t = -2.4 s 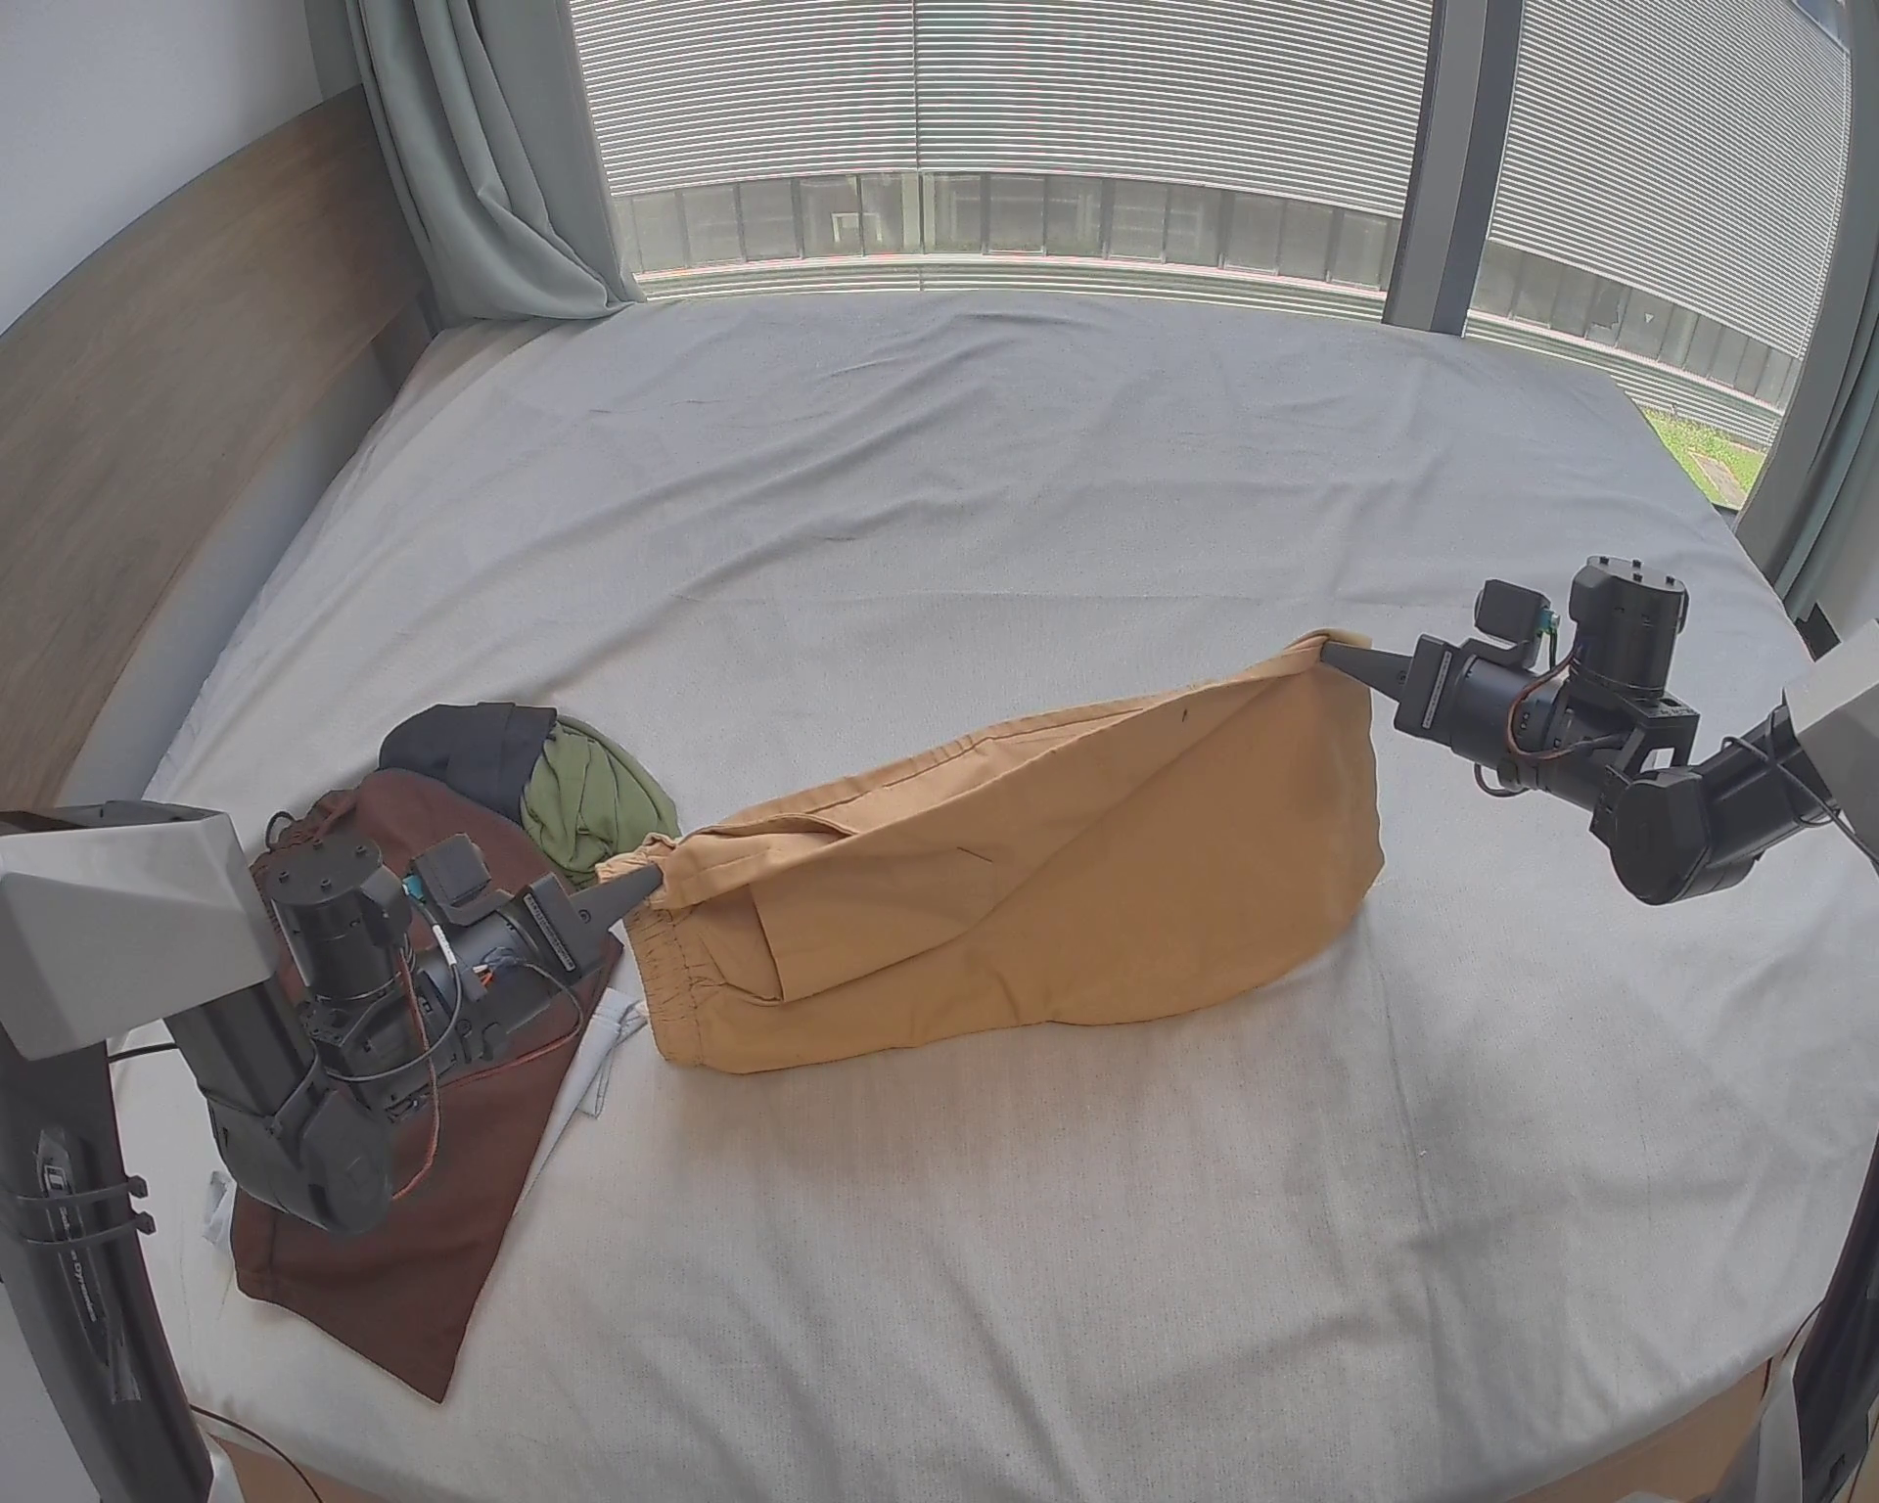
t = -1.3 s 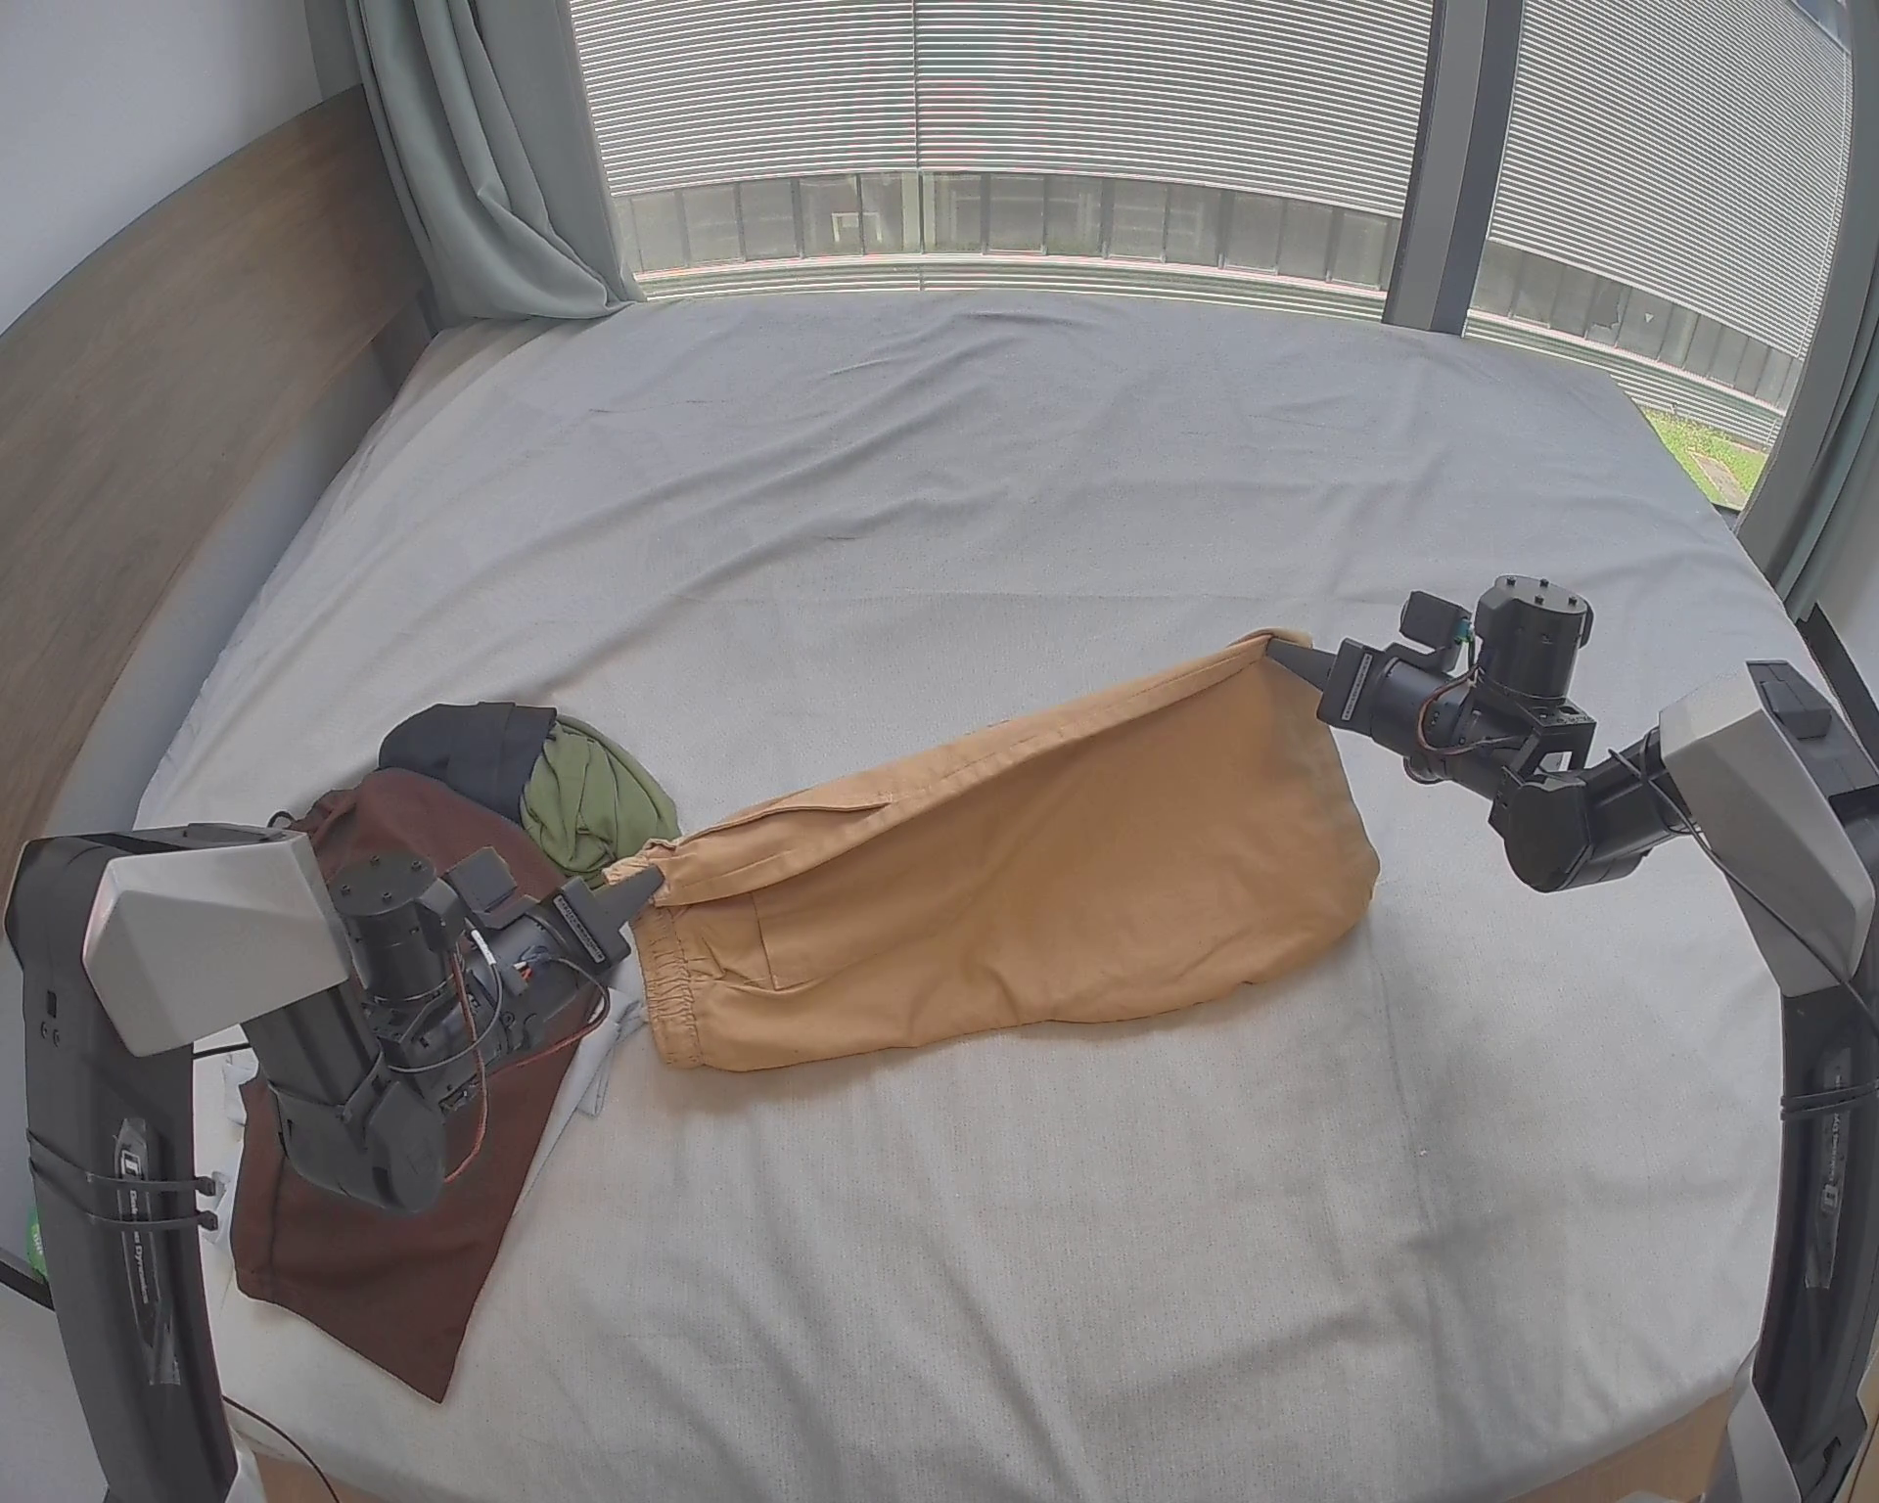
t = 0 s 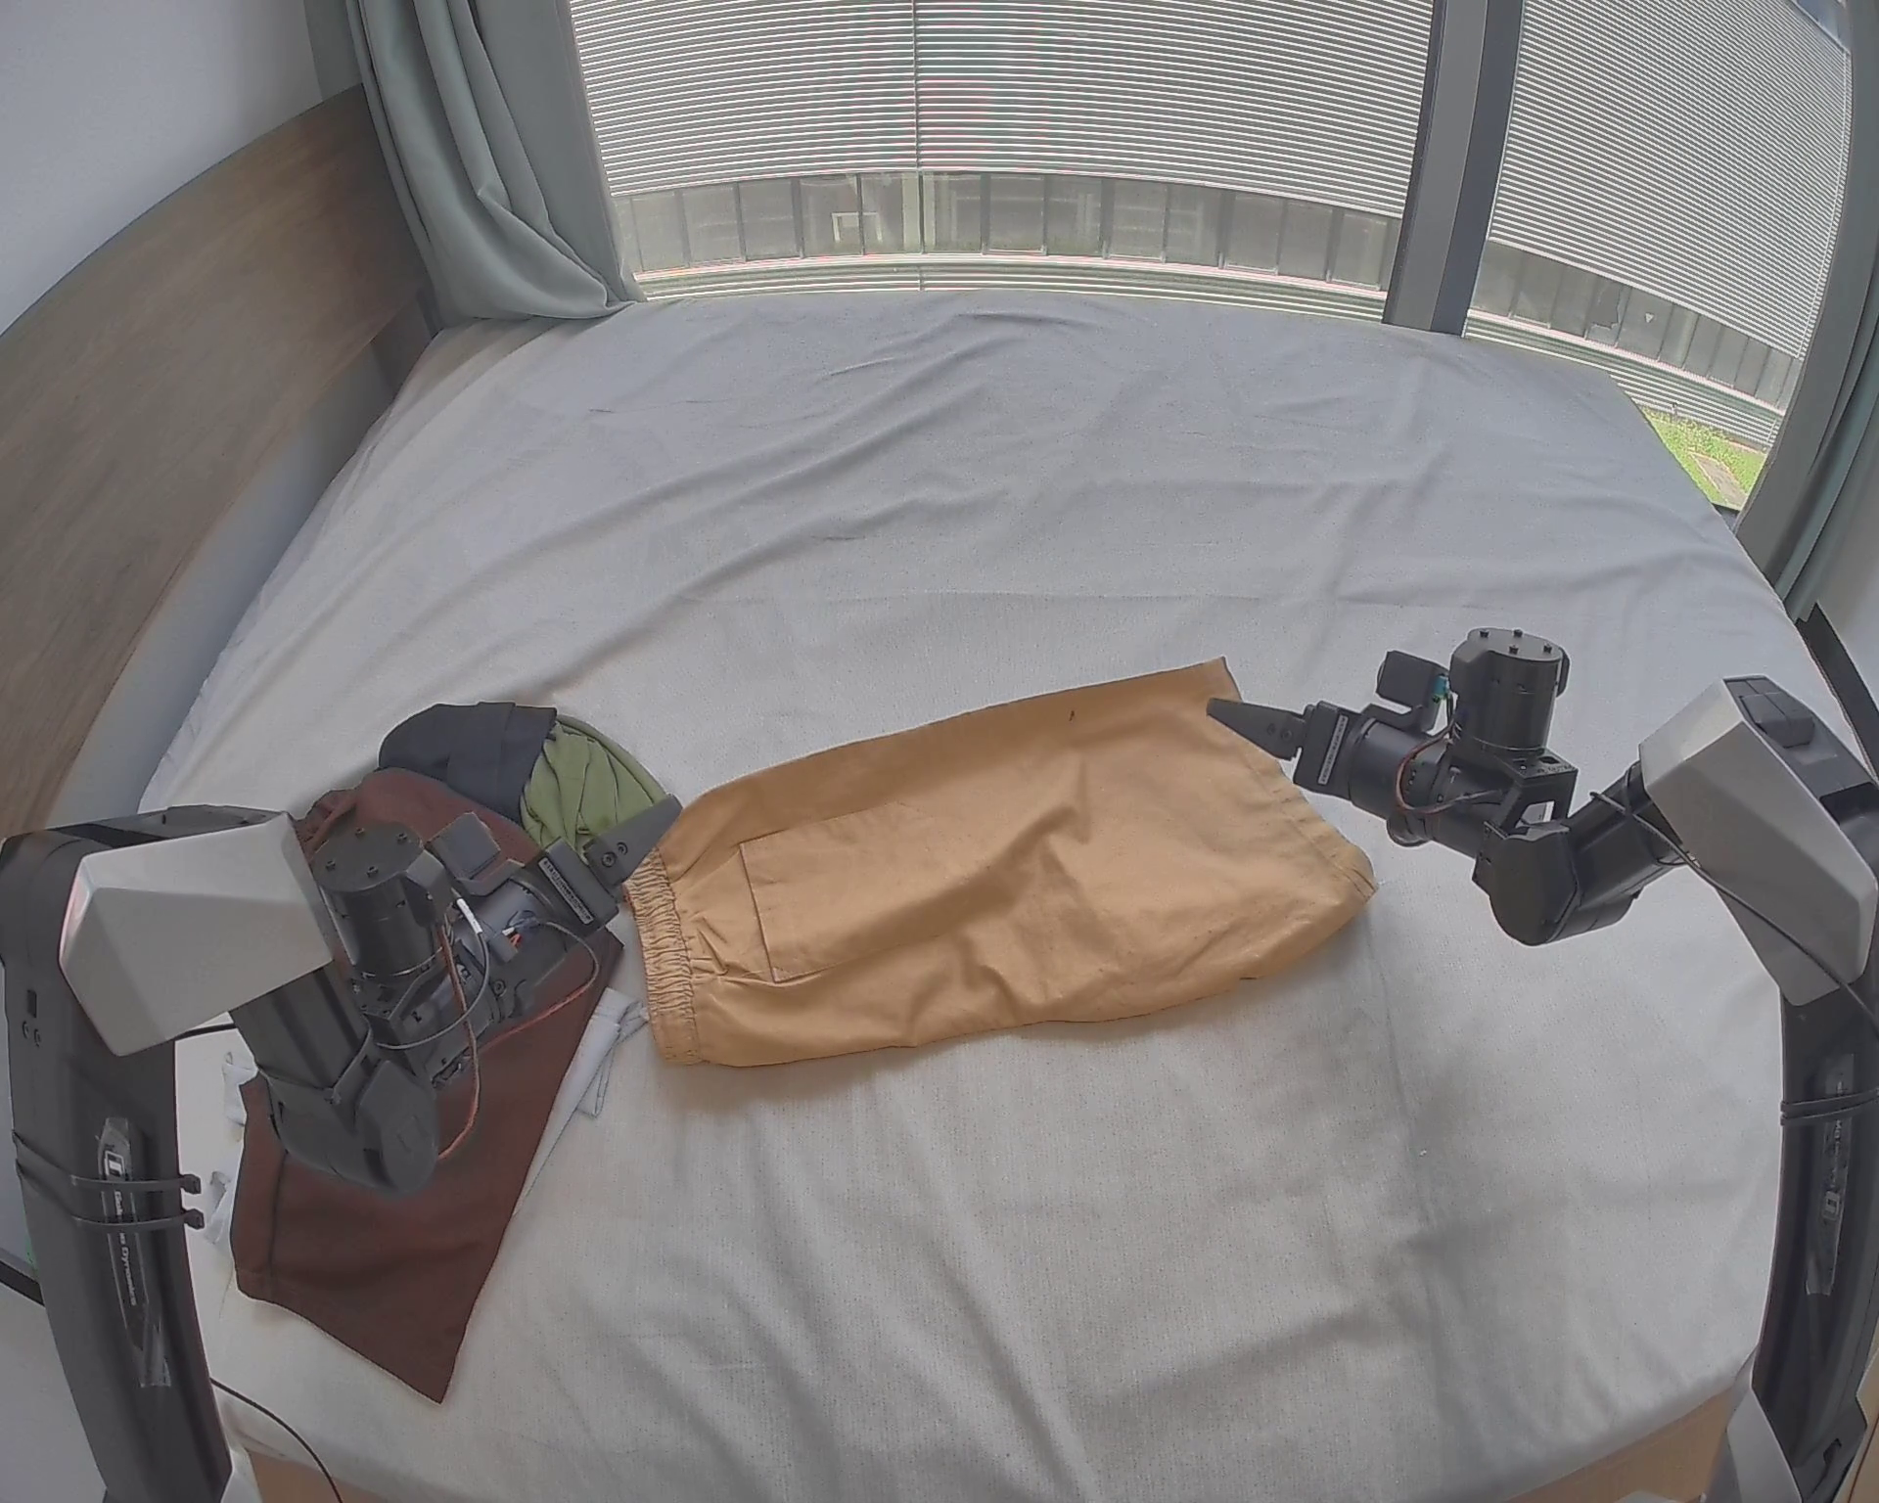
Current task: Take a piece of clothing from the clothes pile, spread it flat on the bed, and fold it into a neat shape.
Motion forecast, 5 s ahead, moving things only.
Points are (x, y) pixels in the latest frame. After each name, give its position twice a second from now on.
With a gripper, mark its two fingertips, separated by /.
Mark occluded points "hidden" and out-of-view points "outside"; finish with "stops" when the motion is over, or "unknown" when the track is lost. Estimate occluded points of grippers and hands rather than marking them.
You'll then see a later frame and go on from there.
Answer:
robot's left gripper: (606, 863)/(676, 811) (611, 851)/(685, 802) (624, 847)/(703, 804) (615, 847)/(712, 838) (581, 828)/(690, 856) (569, 860)/(679, 901) (568, 885)/(677, 930) stops
robot's right gripper: (1214, 702)/(1290, 722) (1236, 786)/(1312, 802) (1267, 800)/(1334, 818) (1279, 802)/(1345, 820) (1279, 814)/(1344, 832) (1263, 835)/(1329, 851) (1216, 901)/(1285, 910) (1189, 957)/(1260, 965) (1175, 974)/(1247, 985) (1135, 940)/(1205, 965) (1117, 940)/(1184, 965)

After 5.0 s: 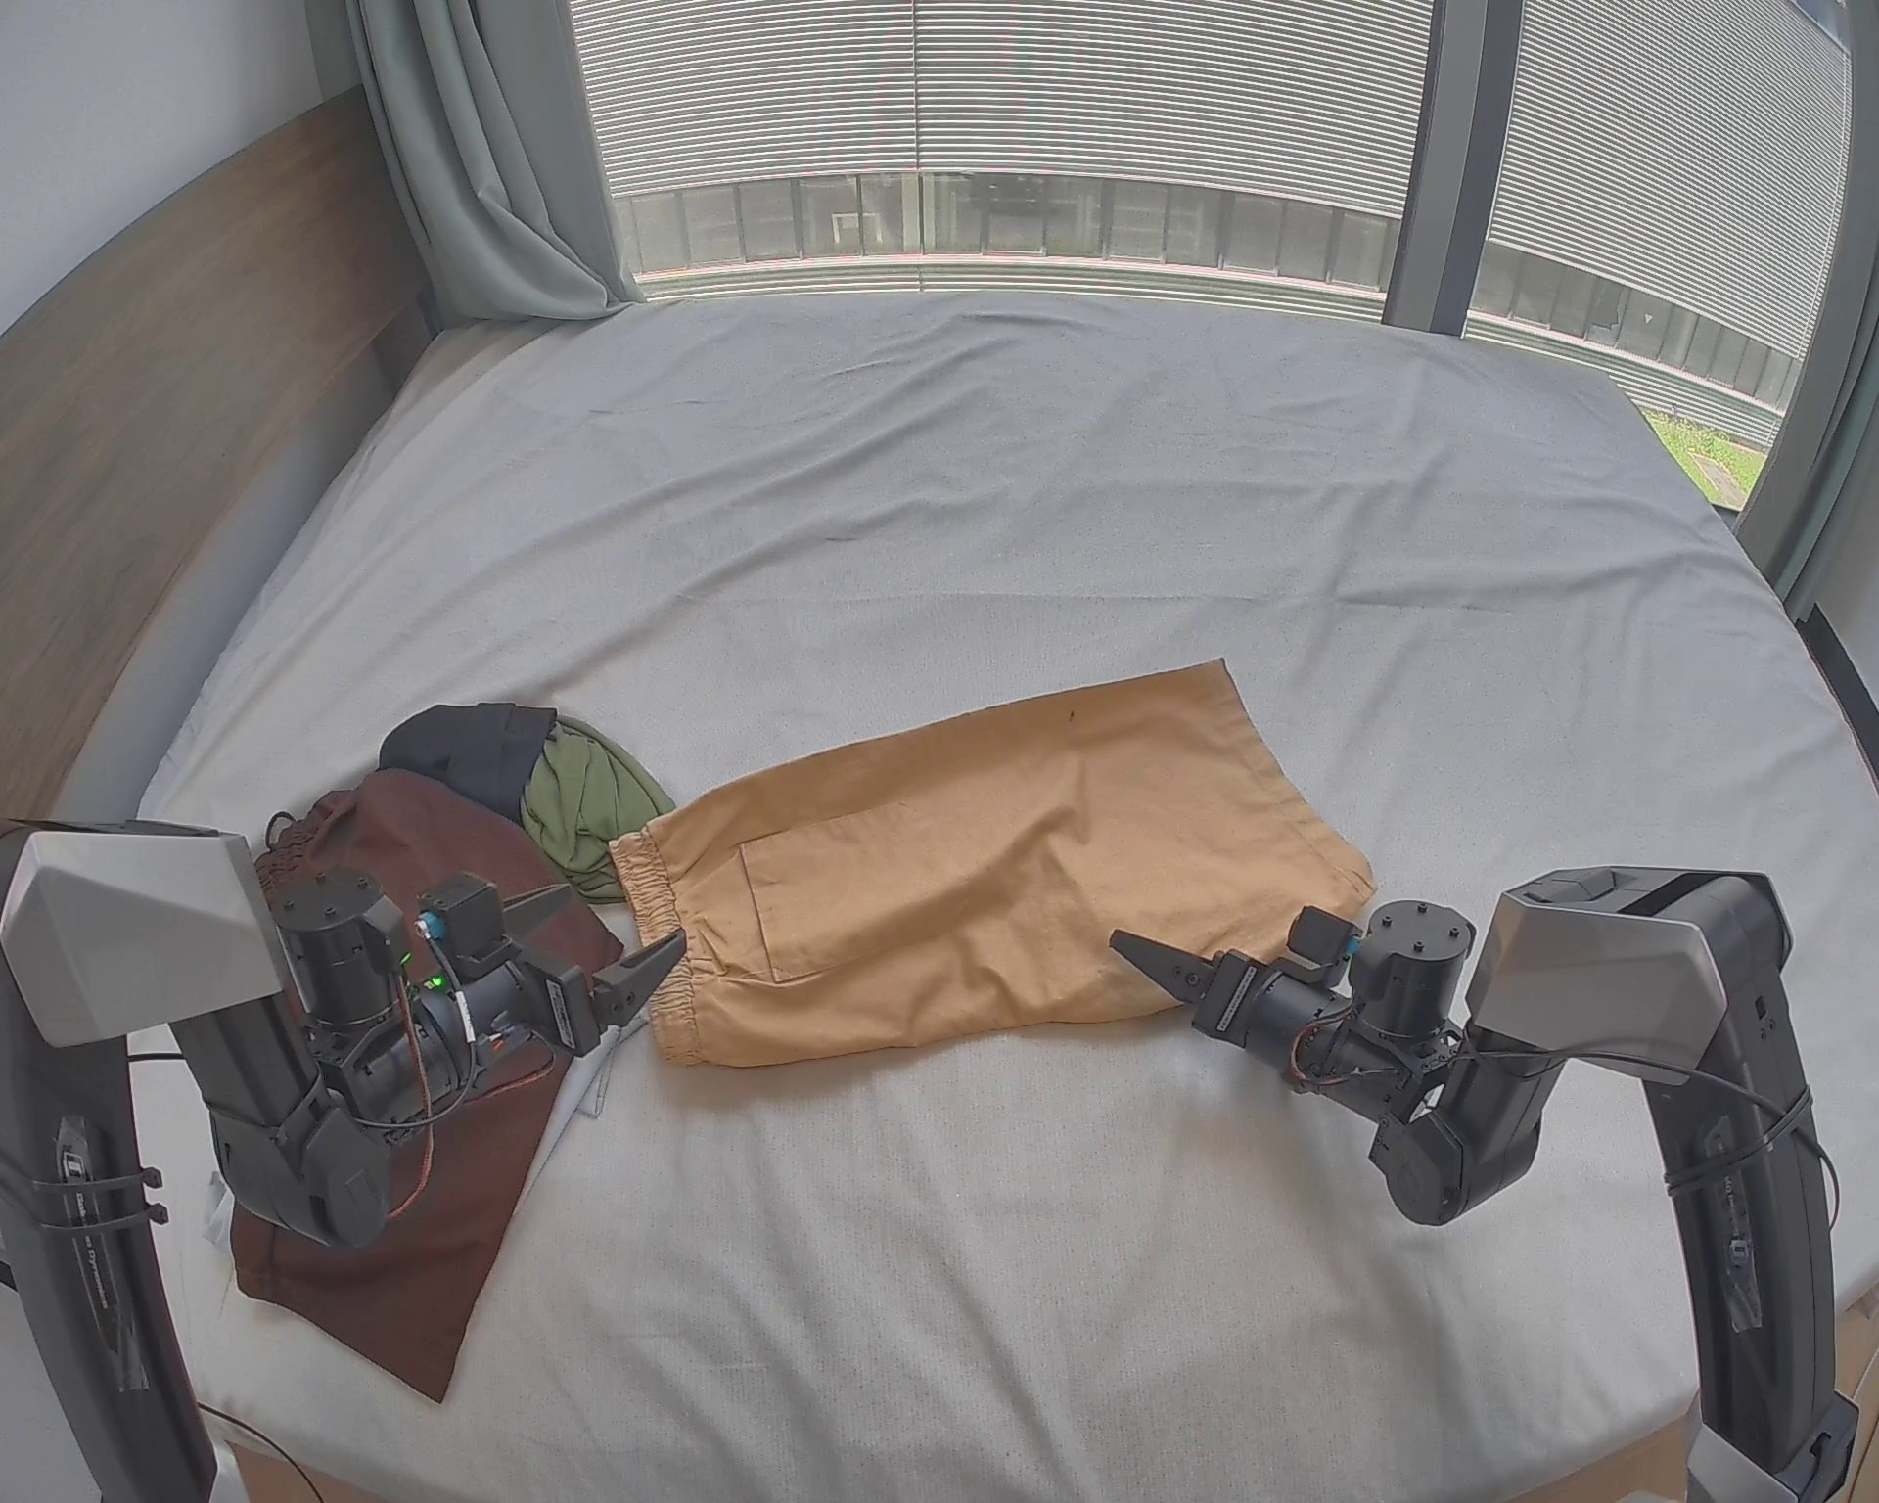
tan shorts: (998, 875) (1000, 877) (1001, 886) (1026, 922) (1053, 967) (1071, 999) (1086, 1025) stops
robot's left gripper: (573, 896)/(682, 941) (575, 898)/(685, 943) (580, 907)/(689, 949) (587, 905)/(695, 943) (592, 922)/(699, 955) (598, 918)/(707, 953) (616, 911)/(718, 954) (643, 908)/(738, 959) (661, 913)/(746, 974) (668, 931)/(747, 994) (680, 955)/(752, 981)
robot's right gripper: (1117, 940)/(1184, 965) (1150, 959)/(1154, 961) (1163, 976)/(1167, 977) (1190, 1017)/(1195, 1018) (1231, 1096)/(1236, 1096) (1250, 1151)/(1255, 1150) (1229, 1154)/(1275, 1152) (1201, 1230)/(1289, 1209) (1195, 1250)/(1274, 1212) (1193, 1120)/(1267, 1085) (1182, 1068)/(1255, 1039)

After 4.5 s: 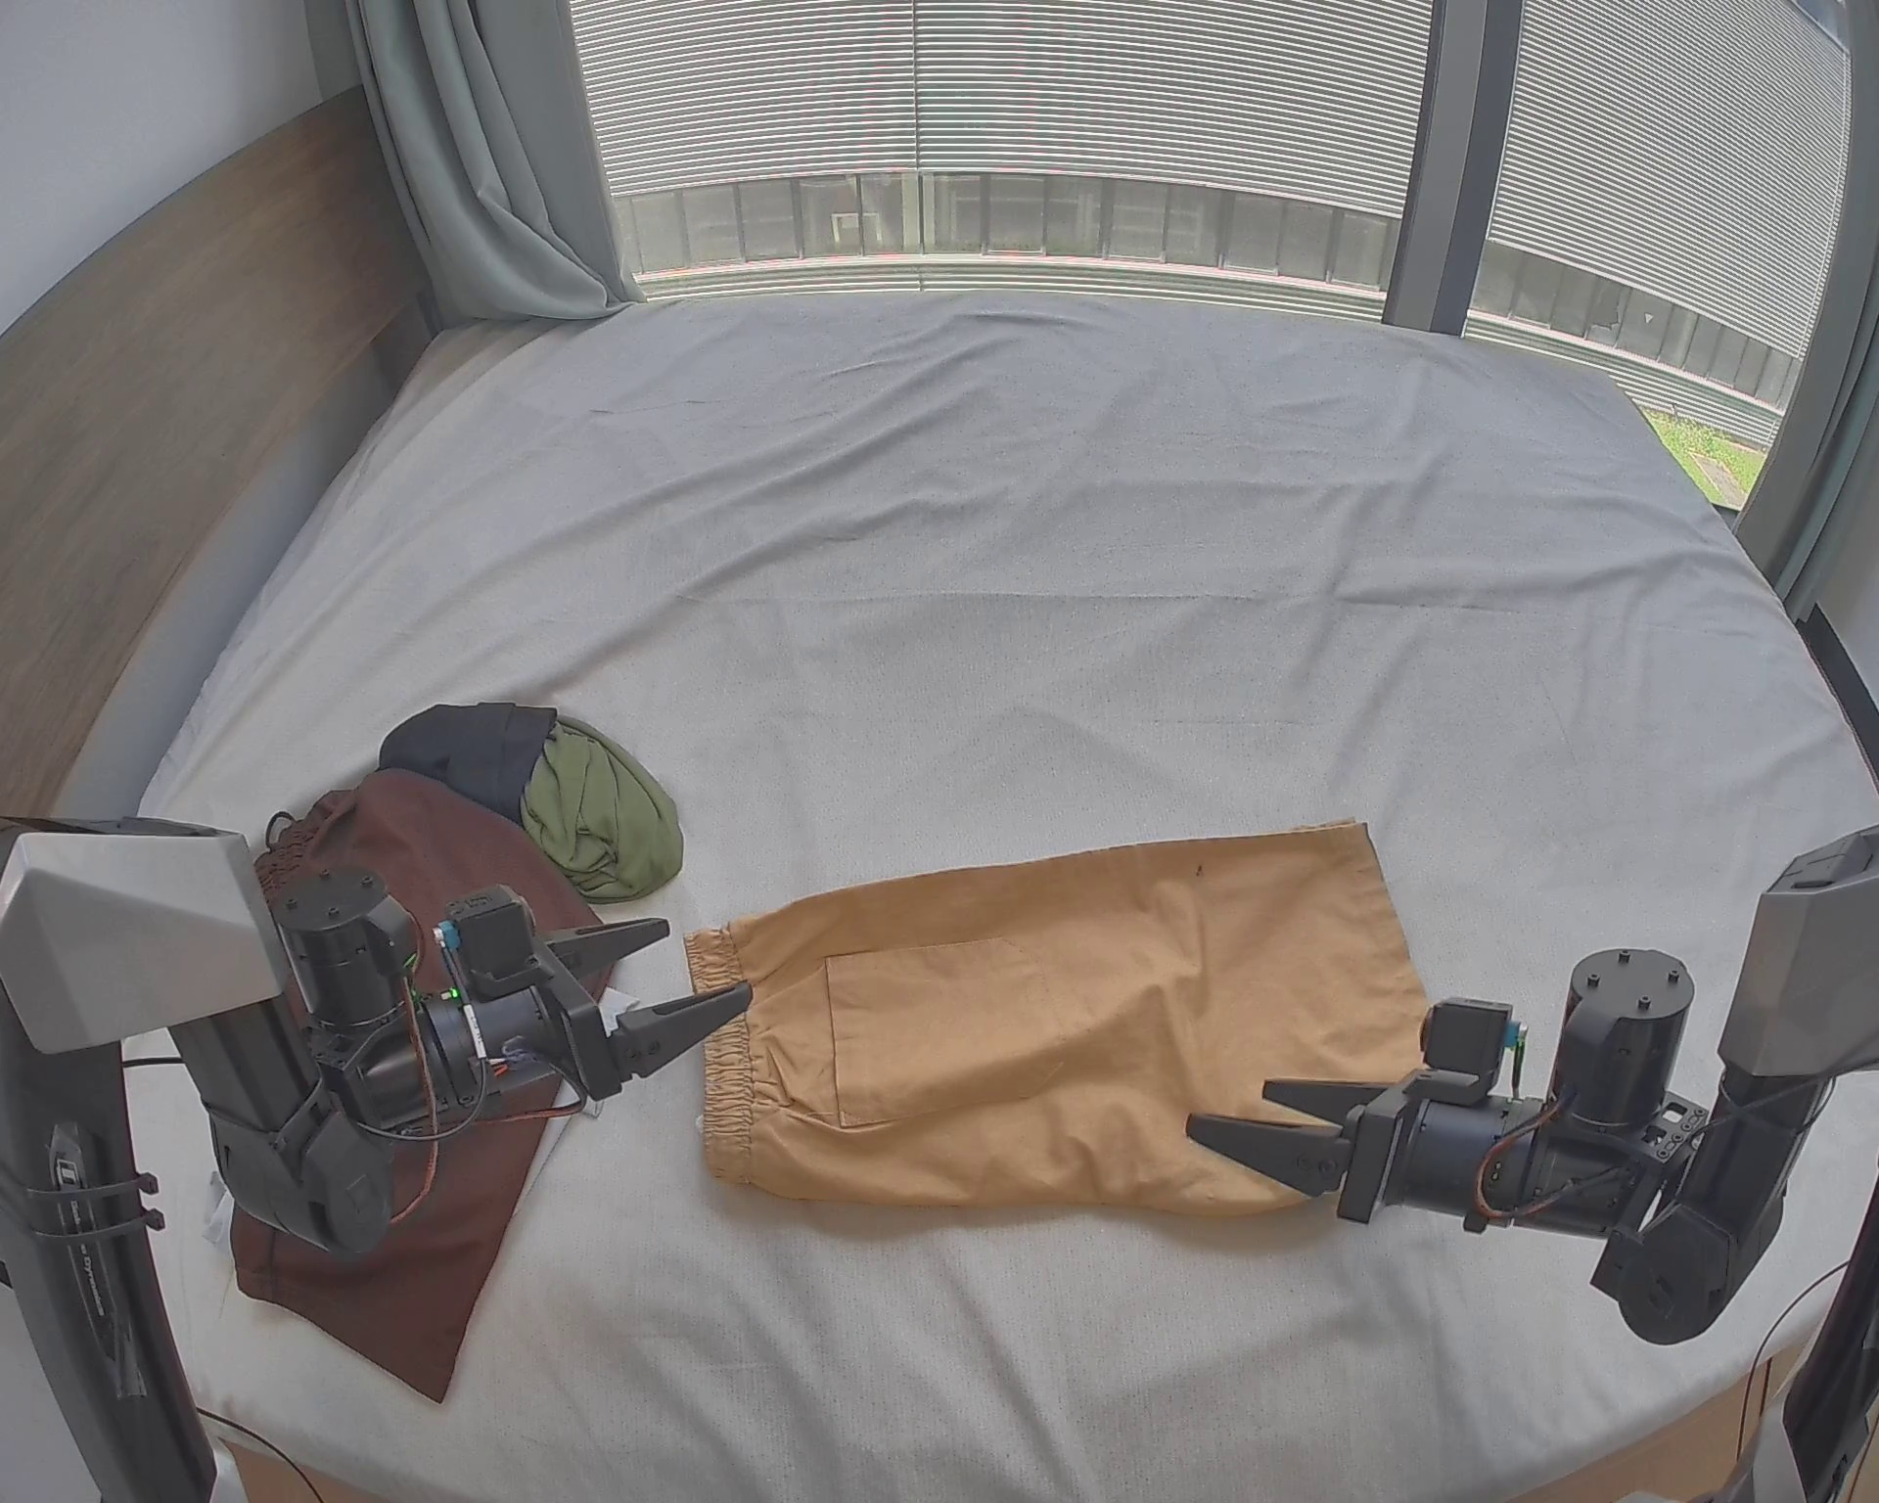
tan shorts: (1086, 1027) (1086, 1027) (1086, 1027) (1086, 1027) (1086, 1027) (1086, 1027) (1086, 1027) (1086, 1027) (1084, 1026) (1072, 1024) (1035, 1024)
robot's left gripper: (668, 931)/(747, 994) (680, 955)/(752, 981) (694, 984)/(772, 999) (693, 1023)/(771, 1036) (697, 1047)/(775, 1059) (720, 1089)/(792, 1081) (749, 1086)/(814, 1054) (760, 1079)/(830, 1048) (787, 1066)/(795, 1062) (763, 1041)/(771, 1038) (719, 1020)/(725, 1016)
robot's right gripper: (1193, 1120)/(1267, 1085) (1182, 1068)/(1255, 1039) (1190, 1055)/(1261, 1028) (1188, 1059)/(1260, 1032) (1183, 1069)/(1255, 1041) (1181, 1074)/(1254, 1045) (1180, 1075)/(1253, 1047) (1180, 1077)/(1254, 1048) (1179, 1081)/(1253, 1053) (1185, 1102)/(1254, 1068) (1186, 1105)/(1255, 1071)

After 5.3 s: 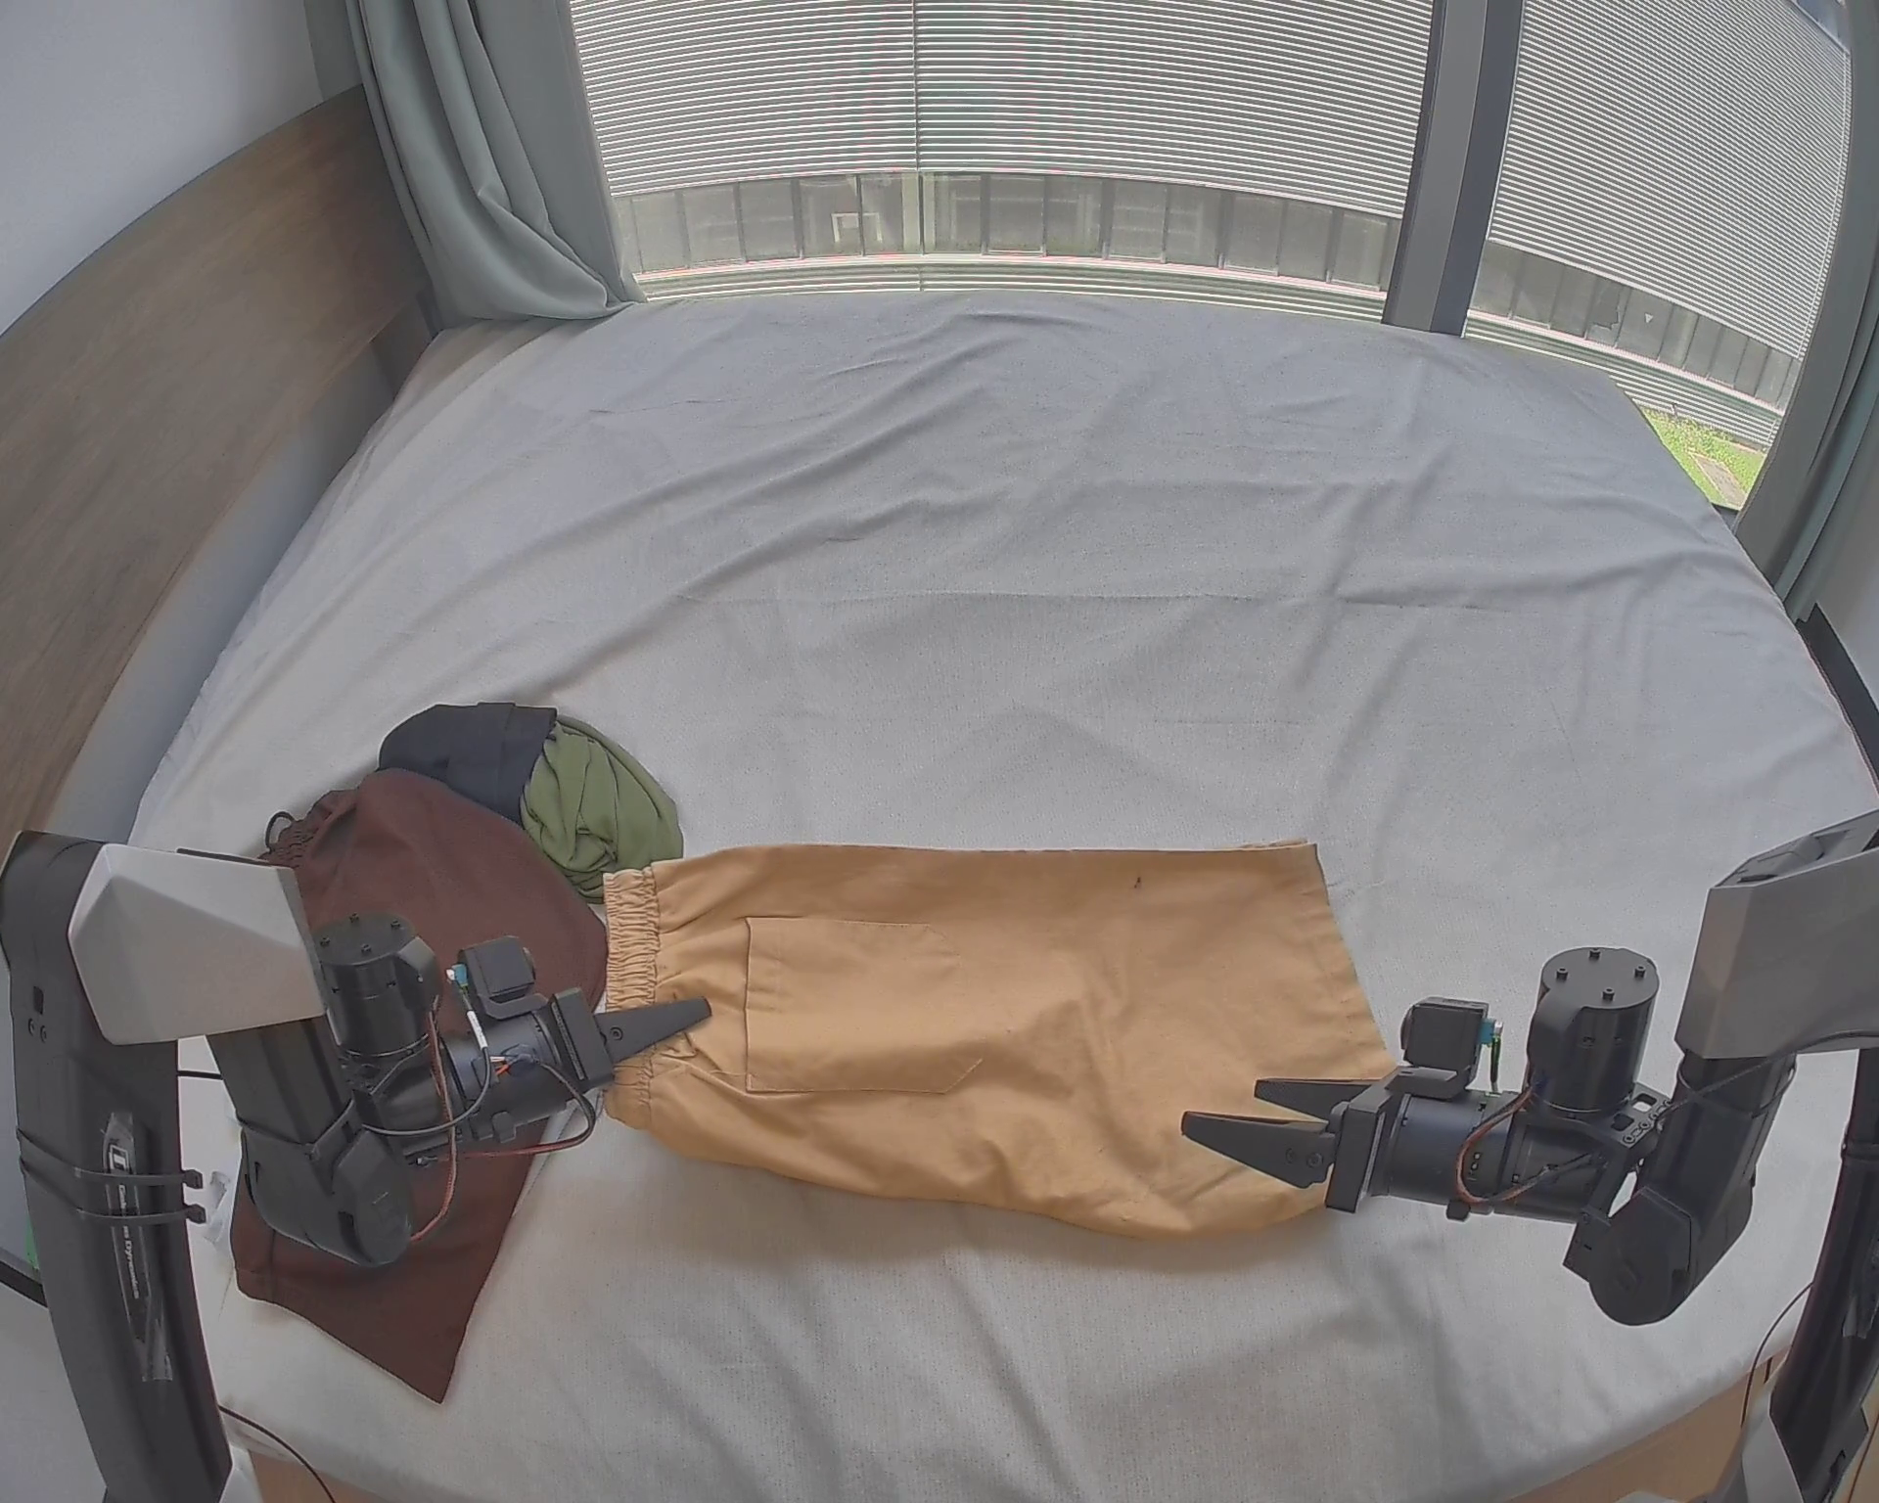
tan shorts: (1010, 1027) (1000, 1031) (990, 1035) (964, 1036) (945, 1038) (954, 1039) (973, 1037) (992, 1036) (1013, 1030) (1035, 1028) (1058, 1025)
robot's left gripper: (698, 1013)/(703, 1009) (696, 1010)/(701, 1005) (683, 1010)/(689, 1007) (643, 1009)/(648, 1005) (612, 1004)/(618, 1001) (666, 990)/(673, 988) (719, 997)/(726, 996) (759, 981)/(766, 980) (815, 956)/(822, 954) (875, 938)/(883, 937) (928, 943)/(936, 941)
robot's right gripper: (1188, 1115)/(1259, 1081) (1193, 1200)/(1270, 1157) (1192, 1200)/(1269, 1158) (1186, 1155)/(1262, 1109) (1183, 1146)/(1259, 1099) (1184, 1140)/(1259, 1091) (1185, 1130)/(1260, 1081) (1186, 1124)/(1262, 1074) (1191, 1111)/(1267, 1062) (1196, 1099)/(1270, 1050) (1202, 1073)/(1276, 1028)

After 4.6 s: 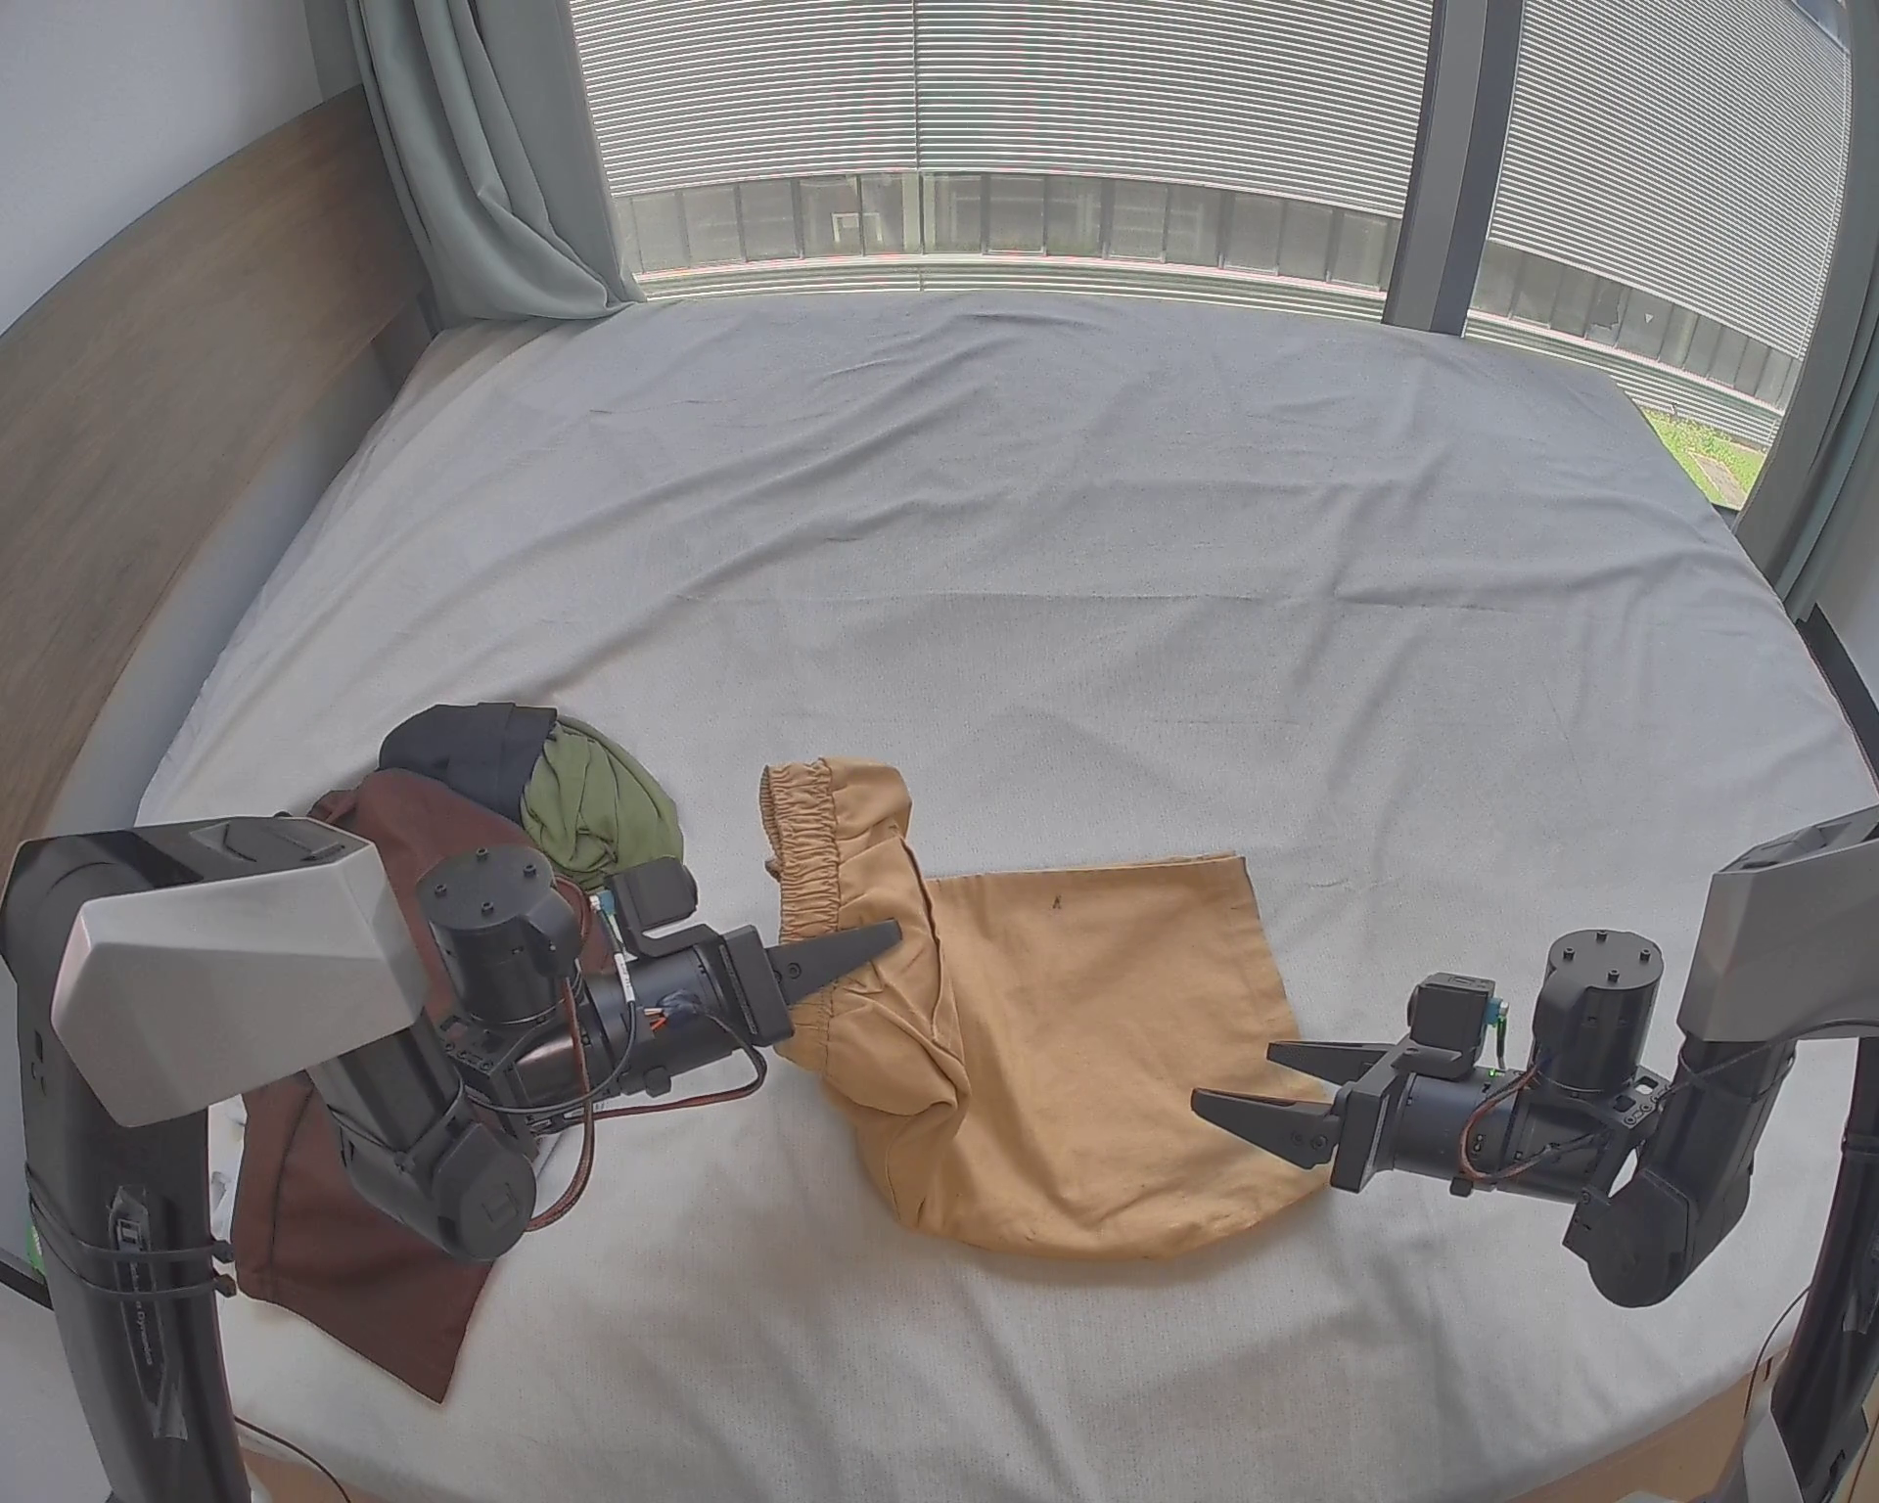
tan shorts: (1039, 1027) (1063, 1024) (1080, 1024) (1098, 1031) (1115, 1040) (1119, 1051) stops
robot's left gripper: (888, 936)/(896, 934) (944, 946)/(952, 944) (1016, 947)/(1024, 945) (1084, 962)/(1092, 959) (1125, 999)/(1134, 996) (1140, 1030)/(1148, 1028) (1116, 1038)/(1172, 1023) (1077, 993)/(1149, 971) (995, 918)/(1066, 896) (943, 898)/(1012, 873) (899, 890)/(970, 872)
robot's right gripper: (1197, 1092)/(1272, 1045) (1203, 1069)/(1276, 1024) (1208, 1040)/(1281, 999) (1218, 1007)/(1290, 971) (1226, 992)/(1297, 958) (1226, 993)/(1297, 959) (1226, 993)/(1297, 959) (1221, 991)/(1293, 965) (1172, 1053)/(1247, 1025) (1179, 1136)/(1260, 1107) (1194, 1174)/(1276, 1145)

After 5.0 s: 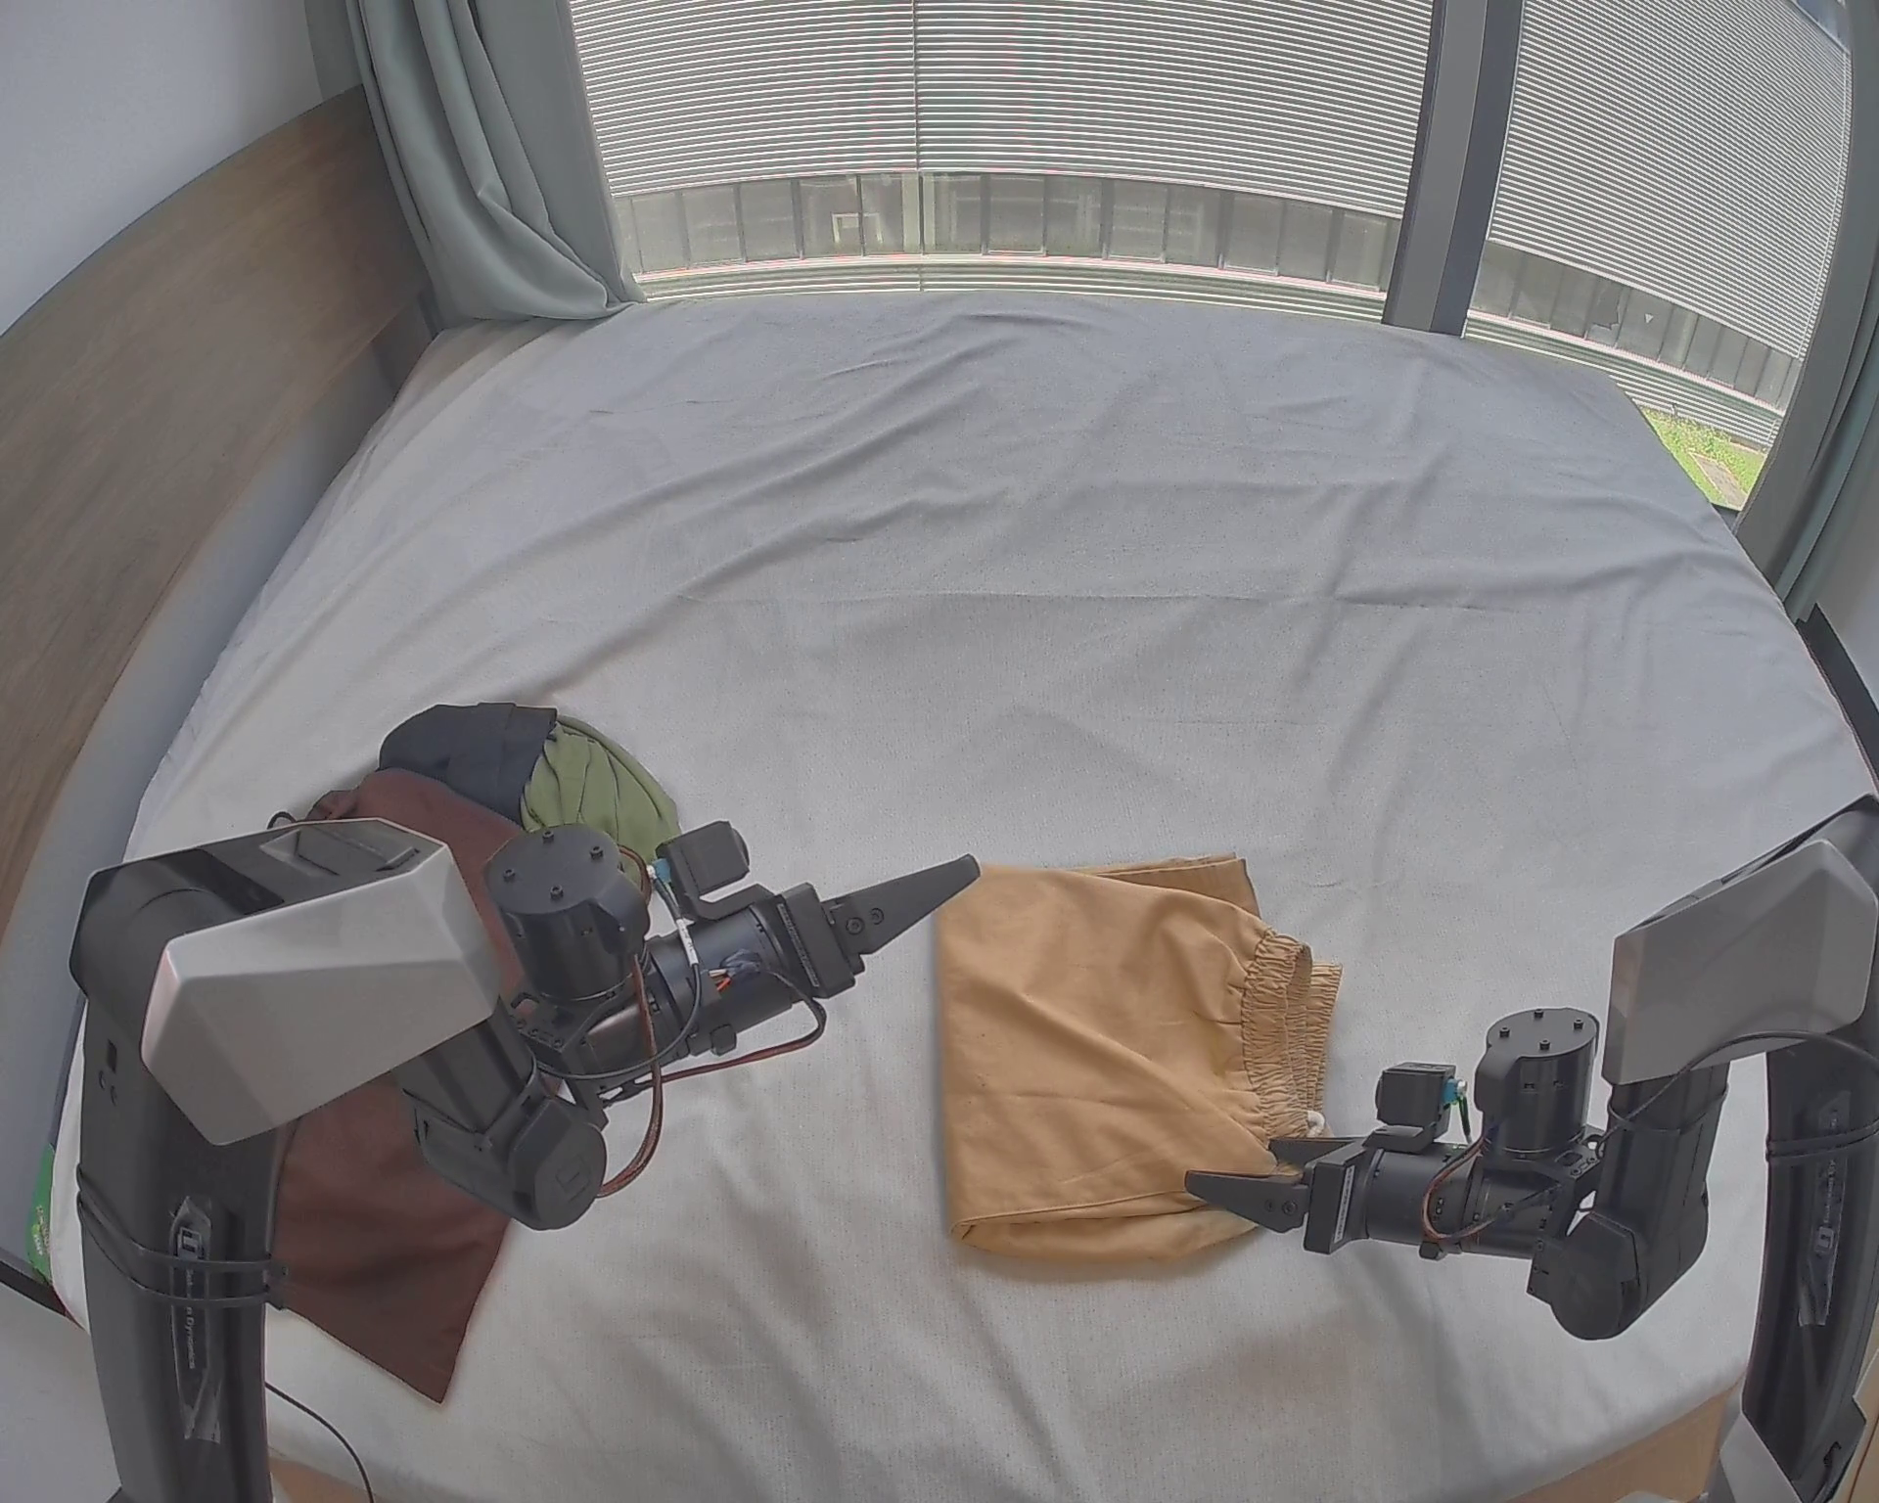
robot's left gripper: (899, 890)/(970, 872) (886, 894)/(958, 881) (825, 895)/(903, 903) (714, 883)/(794, 967) (646, 870)/(724, 986) (644, 921)/(720, 1046) (647, 927)/(723, 1051) (648, 927)/(723, 1052) (662, 934)/(738, 1064) stops
robot's right gripper: (1194, 1174)/(1276, 1145) (1188, 1181)/(1271, 1151) (1184, 1142)/(1270, 1105) (1179, 1123)/(1265, 1082) (1173, 1118)/(1259, 1076) (1201, 1104)/(1288, 1070) (1242, 1106)/(1327, 1084) (1253, 1127)/(1338, 1112) (1247, 1127)/(1329, 1120) (1204, 1117)/(1282, 1125) (1199, 1124)/(1278, 1132)

